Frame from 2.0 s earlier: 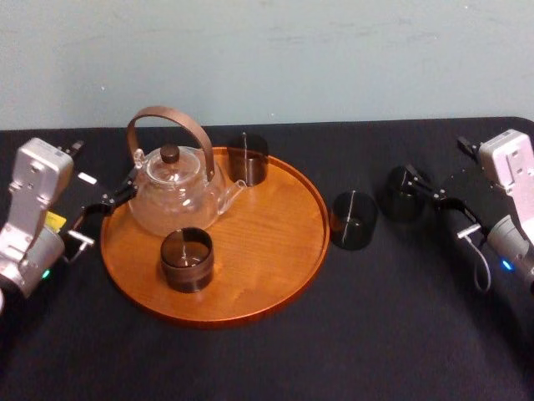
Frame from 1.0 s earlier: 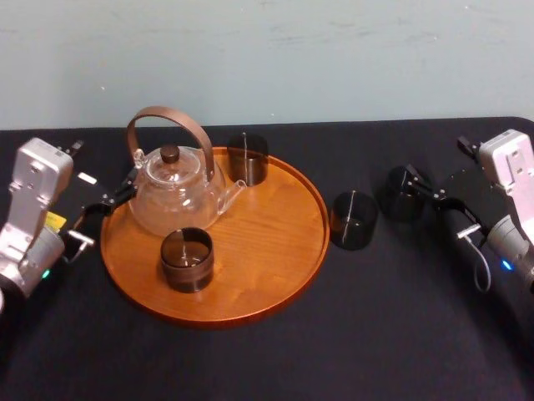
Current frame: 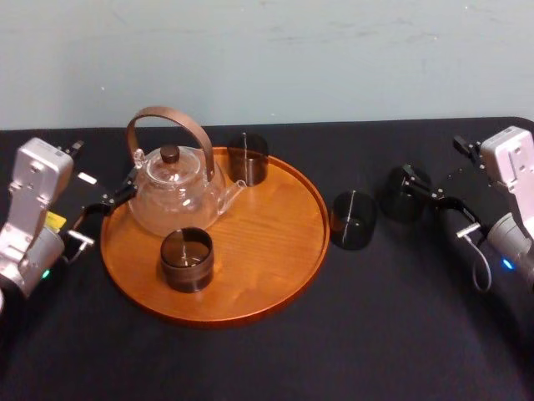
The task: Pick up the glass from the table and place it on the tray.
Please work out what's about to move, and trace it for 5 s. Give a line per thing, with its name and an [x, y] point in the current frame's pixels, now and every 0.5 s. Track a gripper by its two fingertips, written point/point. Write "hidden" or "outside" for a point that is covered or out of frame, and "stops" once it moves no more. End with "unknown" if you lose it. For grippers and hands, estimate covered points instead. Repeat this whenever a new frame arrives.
robot's right gripper: [407, 161]/[455, 136] [383, 183]/[429, 155] [351, 221]/[392, 193] [350, 227]/[389, 204] [356, 224]/[398, 202] [349, 227]/[389, 206] [341, 220]/[380, 199] [335, 218]/[373, 197] [329, 215]/[365, 193] stops

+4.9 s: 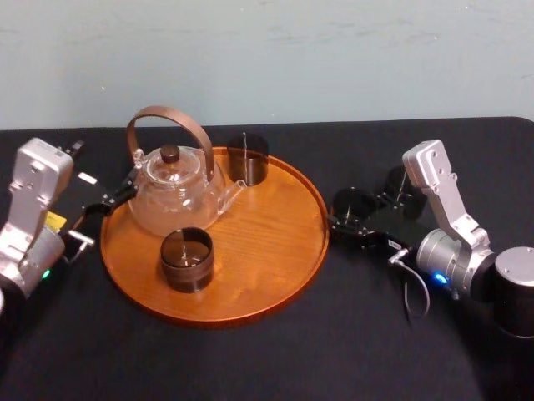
dark tinted glass: [353, 216] [350, 216] [340, 199] [323, 198] [299, 203] [282, 215] [266, 229] [249, 242] [243, 250] [240, 255] [238, 257]
robot's right gripper: [329, 213]/[362, 193] [328, 212]/[361, 192] [316, 197]/[349, 173] [298, 198]/[331, 172] [274, 206]/[306, 178] [251, 216]/[282, 187] [235, 235]/[265, 205] [224, 246]/[254, 216] [218, 253]/[247, 223] [216, 259]/[244, 230] [214, 262]/[242, 233]

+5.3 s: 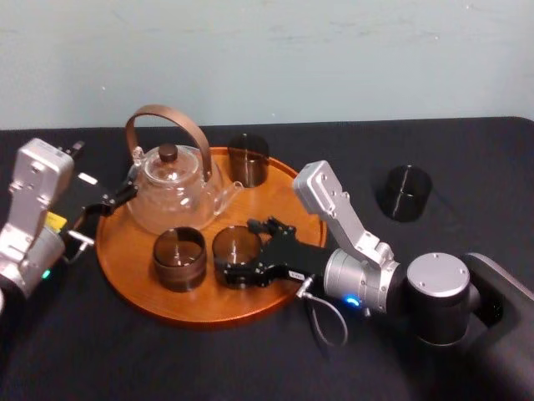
robot's right gripper: [215, 254]/[247, 220] [224, 239]/[257, 201] [229, 236]/[263, 198] [253, 230]/[288, 194] [308, 220]/[346, 190] [353, 217]/[393, 193] [389, 211]/[431, 192] [410, 203]/[453, 187] [413, 194]/[456, 180] [399, 189]/[440, 176] [394, 186]/[434, 174]

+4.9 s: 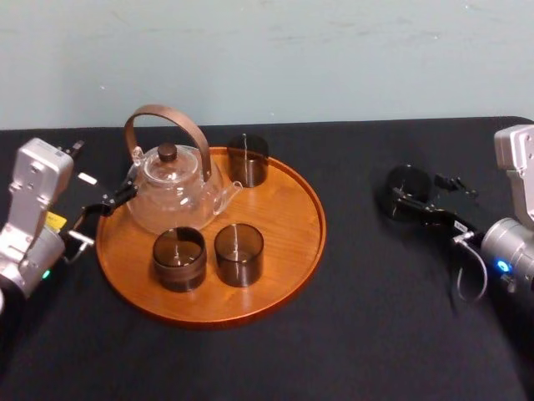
dark tinted glass: [406, 194] [405, 193] [404, 193] [402, 193] [401, 193] [395, 190] [382, 183] [347, 184] [310, 186] [288, 188] [282, 191]
robot's right gripper: [396, 187]/[436, 174] [391, 184]/[430, 172] [387, 184]/[426, 172] [383, 186]/[421, 173] [385, 185]/[420, 173] [384, 185]/[418, 173] [371, 176]/[404, 162] [326, 178]/[358, 157] [290, 182]/[320, 159] [269, 187]/[298, 162] [265, 189]/[294, 165]

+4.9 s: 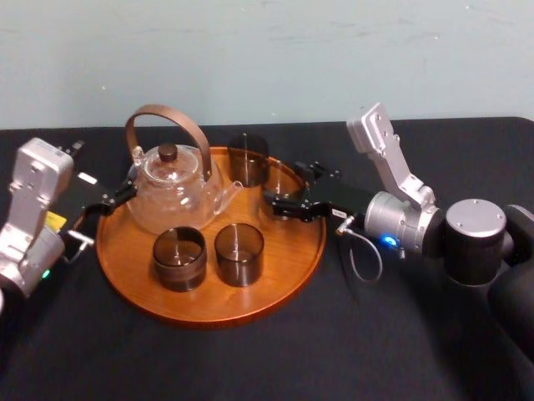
robot's right gripper: [265, 189]/[293, 164] [266, 189]/[294, 165] [263, 188]/[292, 165] [263, 189]/[291, 166] [263, 191]/[291, 168] [262, 192]/[293, 166] [263, 192]/[293, 166] [271, 175]/[304, 146] [303, 163]/[340, 135] [361, 150]/[402, 128] [399, 149]/[443, 131]

